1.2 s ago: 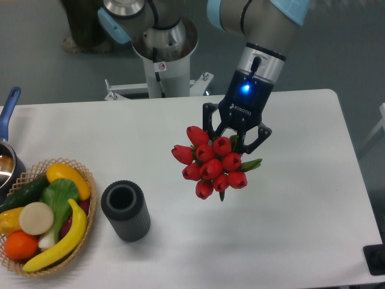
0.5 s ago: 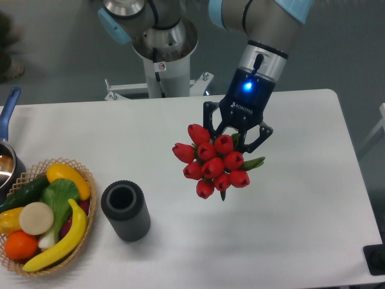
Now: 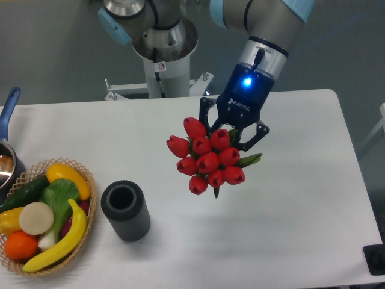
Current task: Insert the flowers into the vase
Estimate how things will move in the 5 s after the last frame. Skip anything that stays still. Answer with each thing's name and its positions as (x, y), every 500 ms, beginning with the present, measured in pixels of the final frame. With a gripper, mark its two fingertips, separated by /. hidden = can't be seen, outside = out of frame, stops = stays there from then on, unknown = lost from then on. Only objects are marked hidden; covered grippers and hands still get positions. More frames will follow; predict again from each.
red tulip bouquet: (209, 158) (176, 148) (136, 138) (112, 135) (104, 143) (105, 151) (108, 162) (110, 174) (114, 185) (117, 191) (117, 193)
gripper: (223, 165)/(204, 155) (190, 164)/(171, 150) (136, 166)/(121, 148) (121, 157)/(107, 136) (110, 171)/(97, 150) (111, 175)/(99, 154) (115, 183)/(103, 162) (115, 193)/(104, 172) (118, 199)/(108, 179) (122, 205)/(111, 186) (123, 205)/(113, 187)

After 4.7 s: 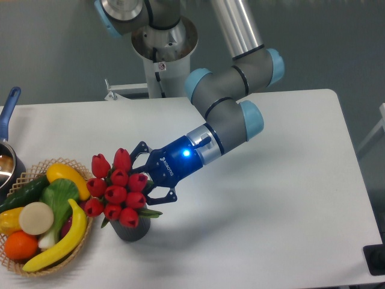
gripper: (123, 206)/(113, 188) (122, 204)/(113, 186) (122, 203)/(112, 186) (127, 205)/(117, 187) (130, 206)/(117, 185) (138, 209)/(117, 175) (154, 204)/(130, 172) (192, 188)/(163, 163) (257, 150)/(221, 136) (279, 109)/(247, 94) (296, 80)/(266, 63)

